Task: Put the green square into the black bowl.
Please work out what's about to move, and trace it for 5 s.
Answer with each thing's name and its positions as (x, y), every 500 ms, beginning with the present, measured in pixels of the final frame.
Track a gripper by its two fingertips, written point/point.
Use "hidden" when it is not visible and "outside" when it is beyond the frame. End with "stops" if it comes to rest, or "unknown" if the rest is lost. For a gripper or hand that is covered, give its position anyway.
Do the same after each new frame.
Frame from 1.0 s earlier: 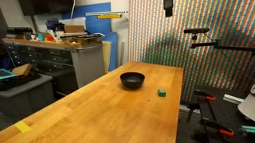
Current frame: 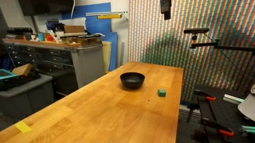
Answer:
gripper: (167, 19)/(165, 14) (169, 30)/(171, 29) (173, 42)/(177, 44) (175, 56)/(177, 61) (171, 63)/(171, 67) (167, 70)/(168, 76) (166, 77)/(168, 85) (162, 81)/(165, 89) (162, 86)/(165, 94) (161, 90)/(163, 96) (160, 91)/(162, 95)

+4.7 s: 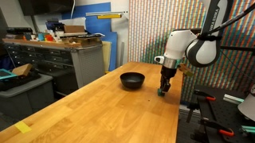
green block: (161, 92) (160, 91) (158, 86) (155, 79) (145, 65) (133, 58) (128, 62) (128, 66) (130, 70) (131, 75) (131, 79)
gripper: (161, 91)/(162, 95) (160, 90)/(161, 94) (157, 87)/(158, 91) (156, 79)/(157, 83) (146, 63)/(146, 65) (135, 58)/(132, 60) (129, 63)/(126, 64) (130, 66)/(127, 67) (132, 69)/(129, 71) (133, 75)/(130, 76) (134, 80)/(130, 81)

